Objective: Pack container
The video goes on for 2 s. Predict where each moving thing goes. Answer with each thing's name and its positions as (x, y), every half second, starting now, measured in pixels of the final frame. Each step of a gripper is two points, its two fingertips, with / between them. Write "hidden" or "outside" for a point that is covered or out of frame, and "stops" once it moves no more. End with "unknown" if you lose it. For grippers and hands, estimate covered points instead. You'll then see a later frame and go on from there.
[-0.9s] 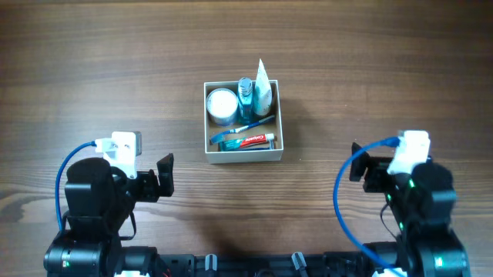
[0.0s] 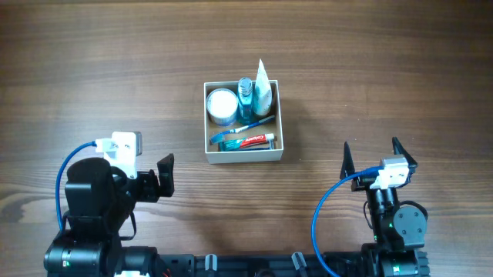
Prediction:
robot's left gripper: (127, 153)/(171, 157) (128, 156)/(171, 159) (128, 136)/(173, 142) (135, 145)/(177, 151) (135, 145)/(177, 151)

